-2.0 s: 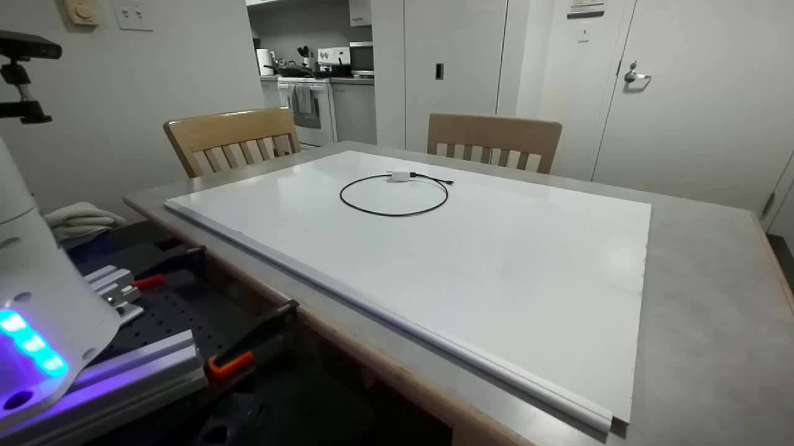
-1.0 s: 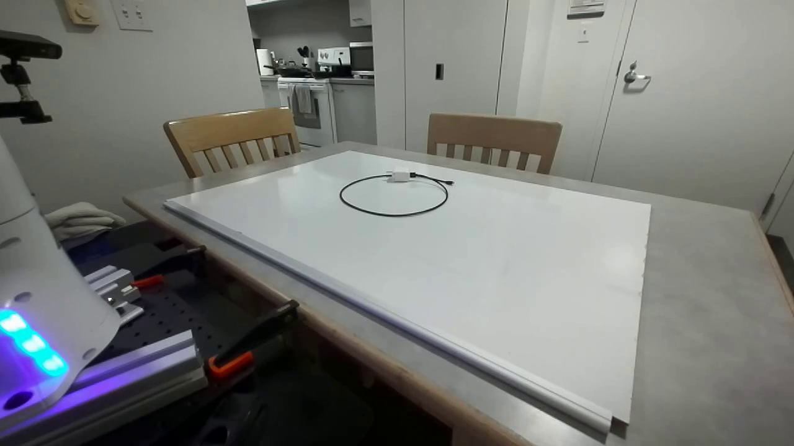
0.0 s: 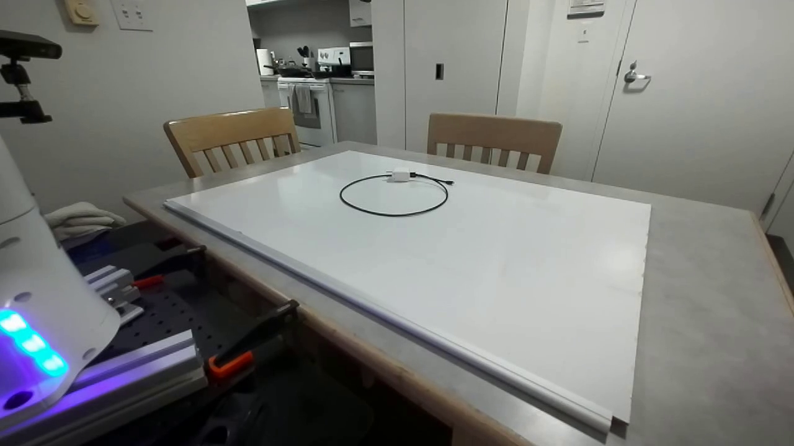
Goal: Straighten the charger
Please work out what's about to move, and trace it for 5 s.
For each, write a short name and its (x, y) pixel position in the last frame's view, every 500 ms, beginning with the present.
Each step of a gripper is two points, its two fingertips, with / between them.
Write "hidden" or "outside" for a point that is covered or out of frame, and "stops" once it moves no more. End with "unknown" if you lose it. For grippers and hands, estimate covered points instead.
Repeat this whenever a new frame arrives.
gripper: outside outside/(373, 15) (411, 43)/(385, 55) (408, 68)/(389, 77) (400, 69)/(385, 79) (372, 89)/(373, 101) (374, 90)/(375, 102) (385, 110)/(387, 117) (385, 138)/(387, 140) (384, 145)/(388, 147) (386, 148)/(391, 149)

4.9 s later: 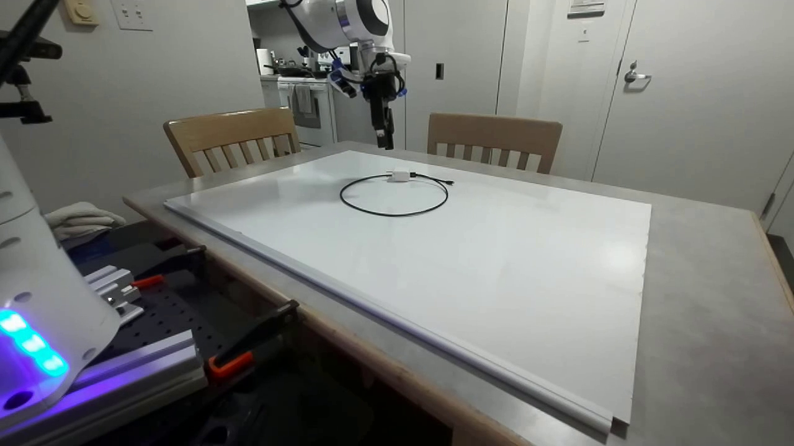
gripper: (385, 148)/(390, 149) (394, 159)/(401, 155) (401, 165)/(404, 154) (394, 168)/(397, 155) (393, 169)/(397, 156) (395, 174)/(400, 160) (397, 173)/(401, 158) (393, 174)/(396, 160) (395, 179)/(399, 164) (400, 176)/(403, 161) (394, 183)/(397, 169)

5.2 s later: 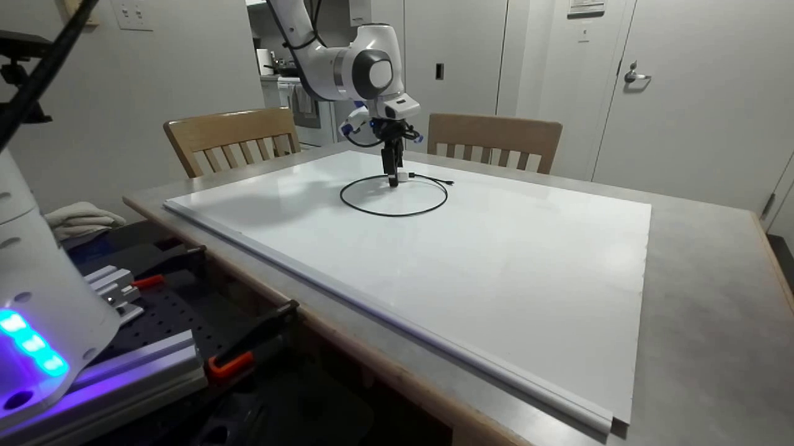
white charger with black cable: (397, 188) (397, 188) (397, 190) (398, 192) (398, 193) (398, 195) (397, 196) (402, 197) (412, 201) (418, 204) (423, 206)
gripper: (395, 184)/(399, 170) (400, 184)/(403, 170) (402, 181)/(404, 172) (403, 181)/(405, 174) (406, 184)/(412, 177) (404, 185)/(413, 178) (405, 186)/(415, 179) (412, 187)/(423, 181) (439, 196)/(454, 189) (451, 200)/(469, 193) (455, 202)/(474, 196)

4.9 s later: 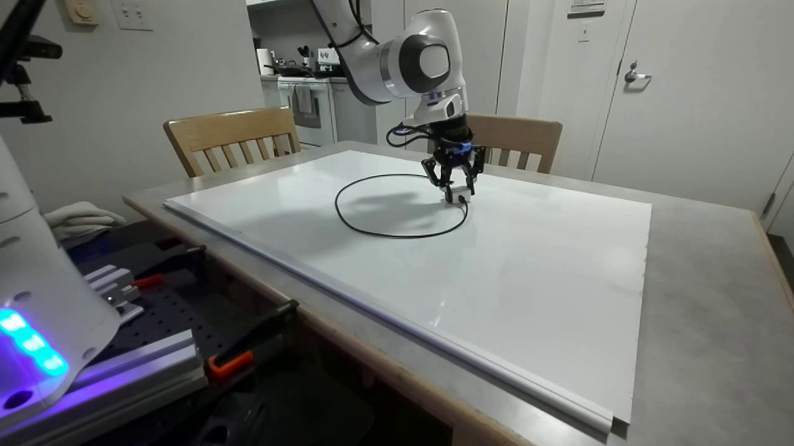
white charger with black cable: (419, 204) (432, 209) (439, 212) (441, 216) (447, 221) (453, 225) (457, 229) (464, 235) (468, 245) stops
gripper: (451, 200)/(470, 194) (482, 212)/(505, 206) (495, 217)/(520, 212) (497, 219)/(522, 217) (509, 225)/(532, 232) (527, 236)/(546, 247) (532, 238)/(551, 249) (538, 246)/(555, 261) (539, 268)/(553, 287) (533, 257)/(555, 283) (540, 233)/(574, 254)

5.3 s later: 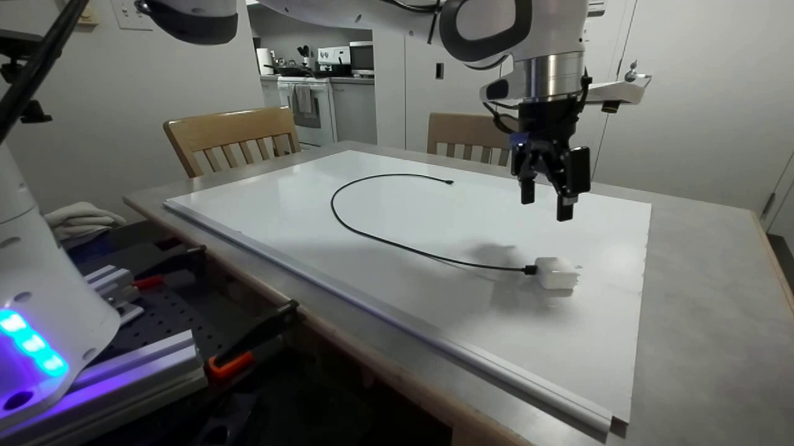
gripper: (529, 204)/(565, 218) (499, 177)/(535, 185) (486, 173)/(527, 177) (472, 169)/(514, 175) (468, 170)/(508, 176) (458, 163)/(496, 168) (447, 163)/(481, 165) (443, 164)/(476, 166) (439, 165)/(468, 165) (434, 168)/(457, 165) (432, 170)/(455, 166)

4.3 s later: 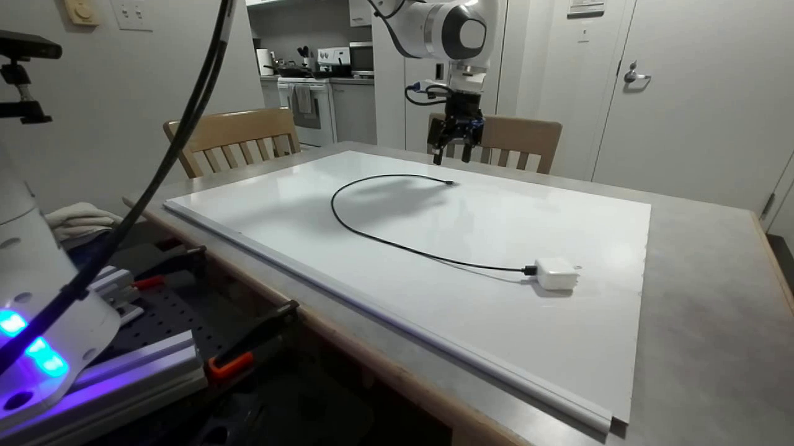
gripper: (439, 165)/(464, 162) (434, 169)/(457, 166) (435, 169)/(455, 162) (439, 178)/(454, 166) (441, 186)/(456, 175) (444, 189)/(455, 181) (446, 185)/(450, 183) (446, 184)/(448, 183) (446, 183)/(448, 183) (447, 175)/(448, 174) (441, 172)/(441, 171)

